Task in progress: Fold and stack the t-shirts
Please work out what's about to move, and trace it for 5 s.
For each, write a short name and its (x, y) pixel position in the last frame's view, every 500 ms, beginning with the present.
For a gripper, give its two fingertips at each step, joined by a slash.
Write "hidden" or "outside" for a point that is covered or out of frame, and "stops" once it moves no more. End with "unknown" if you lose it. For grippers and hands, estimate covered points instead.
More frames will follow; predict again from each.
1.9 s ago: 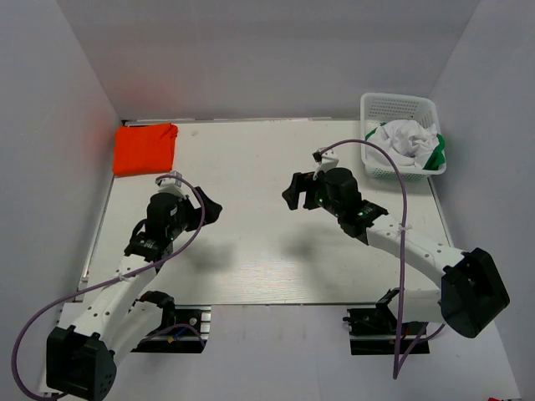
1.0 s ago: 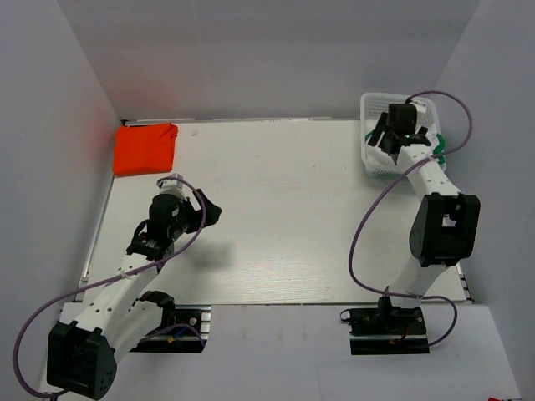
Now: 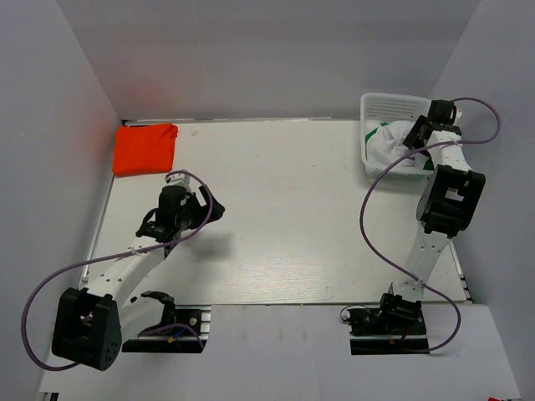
green t-shirt: (407, 148) (405, 147) (405, 142) (405, 137) (369, 123) (286, 179) (268, 197) stops
white t-shirt: (401, 145) (400, 141) (403, 111) (391, 97) (350, 67) (274, 130) (259, 190) (257, 195) (256, 196) (271, 154) (329, 145)
robot's left gripper: (200, 216)/(224, 208) (199, 217)/(223, 208) (196, 211)/(219, 203) (194, 209)/(218, 201) (193, 207)/(217, 199) (188, 212)/(211, 201) (179, 223)/(201, 207) (183, 227)/(206, 212) (185, 224)/(208, 210) stops
robot's right gripper: (413, 146)/(435, 157) (416, 160)/(416, 160) (423, 121)/(425, 122) (417, 80)/(420, 81) (376, 44)/(379, 43) (291, 96)/(293, 94) (284, 178)/(302, 173) (258, 191)/(276, 177) (255, 192)/(255, 192) (281, 130)/(282, 130) (388, 60)/(389, 60)

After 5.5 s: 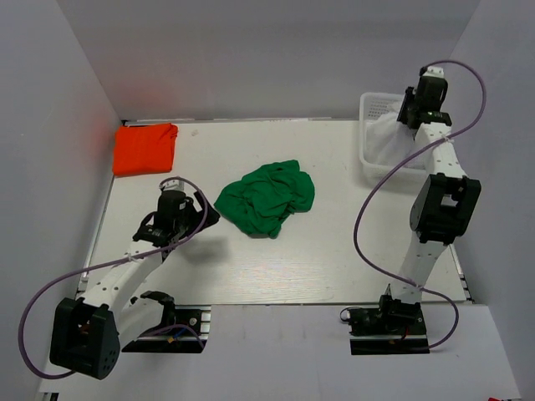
green t-shirt: (267, 199) (267, 199) (267, 199) (269, 199) (268, 196) (266, 146) (280, 169) (280, 200) (276, 203) stops
robot's left gripper: (195, 225)/(218, 215) (202, 217)/(225, 207) (213, 213)/(227, 207) (226, 204)/(228, 204) (222, 190)/(224, 189) (195, 147)/(197, 146) (181, 145)/(183, 145) (196, 173)/(221, 165) (179, 202)/(203, 188) (174, 221)/(192, 206) (190, 214)/(190, 214)
robot's right gripper: (404, 112)/(413, 114) (351, 124)/(377, 123) (290, 169)/(311, 162) (278, 168)/(287, 165) (290, 166)/(290, 166) (334, 103)/(334, 103) (368, 102)/(368, 102) (316, 140)/(332, 139) (308, 164)/(334, 161) (312, 200)/(336, 201) (319, 227)/(343, 228)

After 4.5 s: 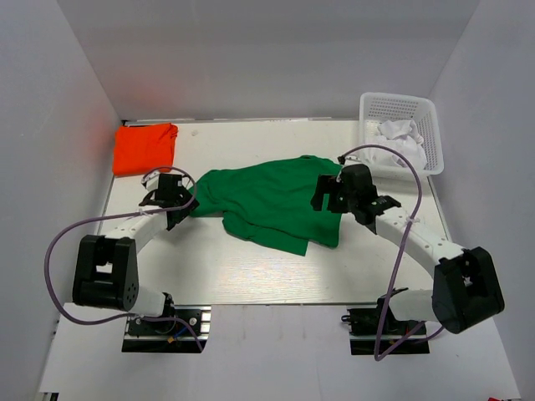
green t-shirt: (276, 203) (276, 203) (276, 203) (273, 202) (269, 184) (264, 165) (225, 224) (246, 237) (258, 245) (259, 246) (255, 234)
robot's left gripper: (175, 221)/(193, 206) (190, 214)/(190, 214) (189, 213)/(189, 213) (189, 198)/(189, 198) (172, 134)/(172, 134) (105, 109)/(105, 109) (36, 137)/(36, 137) (175, 115)/(175, 115) (184, 157)/(209, 149) (187, 192)/(211, 182) (190, 186)/(212, 175)
robot's right gripper: (313, 201)/(337, 201) (319, 228)/(343, 229) (317, 237)/(339, 238) (330, 225)/(330, 225) (348, 142)/(348, 142) (392, 105)/(392, 105) (419, 150)/(419, 150) (335, 153)/(335, 153) (309, 165)/(334, 164) (303, 176)/(326, 176) (305, 172)/(327, 175)

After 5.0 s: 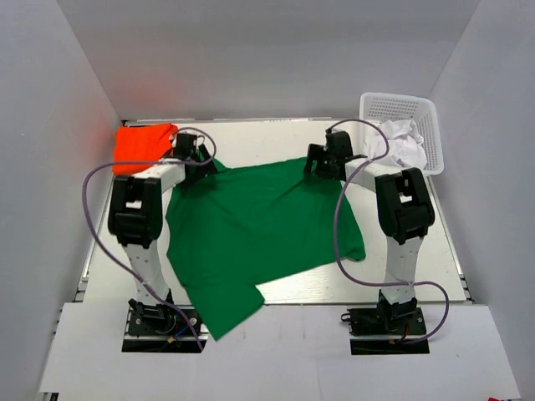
green t-shirt: (255, 232) (254, 206) (254, 204) (254, 204) (254, 204) (255, 203) (256, 200) (256, 198) (257, 197) (259, 194) (259, 187)
robot's left gripper: (191, 183)/(213, 172) (199, 154)/(221, 145) (198, 175)/(220, 164) (193, 258)/(217, 243) (191, 293)/(215, 282) (208, 288)/(210, 287) (207, 273)/(209, 272) (206, 258)/(208, 257) (198, 259)/(200, 258) (199, 248)/(202, 246) (196, 218)/(198, 217)
robot's right gripper: (306, 170)/(327, 174) (308, 150)/(329, 149) (322, 166)/(346, 167) (337, 173)/(361, 180) (340, 176)/(364, 184) (342, 181)/(365, 190) (348, 223)/(371, 231) (346, 242)/(365, 248) (356, 239)/(356, 239) (357, 231)/(357, 231) (351, 200)/(351, 200)

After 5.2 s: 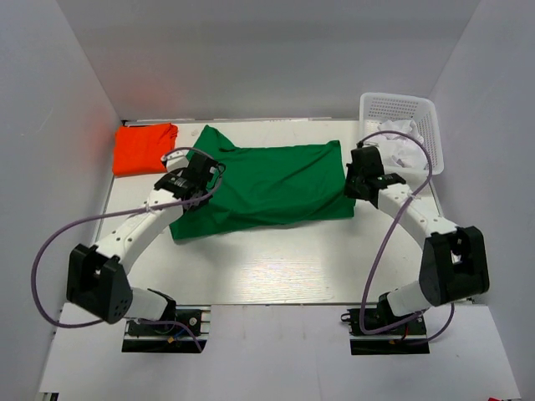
green t-shirt: (258, 184) (257, 183) (257, 183) (257, 183) (257, 183) (257, 183) (258, 180) (259, 179) (260, 184) (262, 195) (263, 206)
robot's left gripper: (193, 202)/(196, 201) (192, 186)/(197, 183) (177, 186)/(200, 173) (207, 199)/(229, 188) (216, 209)/(227, 205) (217, 190)/(217, 190) (224, 171)/(239, 173) (199, 175)/(225, 172) (195, 213)/(218, 201) (184, 245)/(207, 229) (184, 200)/(207, 185)
robot's right gripper: (350, 190)/(350, 190) (343, 178)/(345, 178) (324, 178)/(348, 181) (306, 197)/(328, 199) (307, 198)/(329, 201) (307, 198)/(329, 201) (307, 198)/(329, 201) (312, 195)/(334, 197) (320, 196)/(343, 201) (331, 221)/(355, 227) (331, 195)/(357, 199)

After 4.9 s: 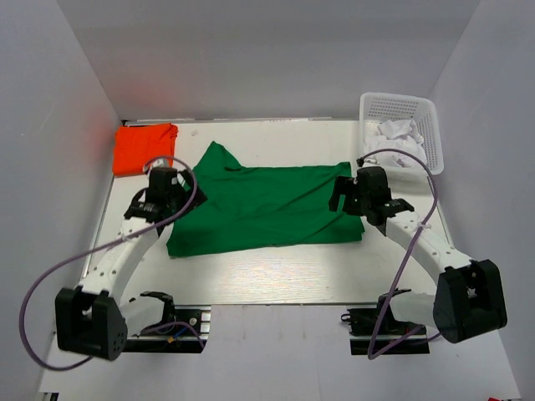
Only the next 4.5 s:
green t-shirt: (263, 206) (263, 206) (263, 206) (263, 206) (263, 206) (263, 206) (263, 206) (264, 211) (264, 218) (265, 220)
robot's left gripper: (182, 211)/(205, 196) (195, 144)/(218, 133) (199, 146)/(217, 139) (209, 144)/(217, 142) (214, 146)/(214, 146) (212, 146)/(212, 146) (209, 148)/(209, 148) (200, 181)/(200, 181) (184, 188)/(184, 188) (180, 238)/(197, 226)
robot's right gripper: (331, 201)/(356, 204) (326, 166)/(350, 171) (327, 162)/(351, 166) (330, 159)/(354, 163) (326, 156)/(348, 160) (335, 165)/(341, 166) (339, 167)/(339, 167) (343, 170)/(343, 170) (347, 174)/(347, 174) (343, 190)/(356, 192)

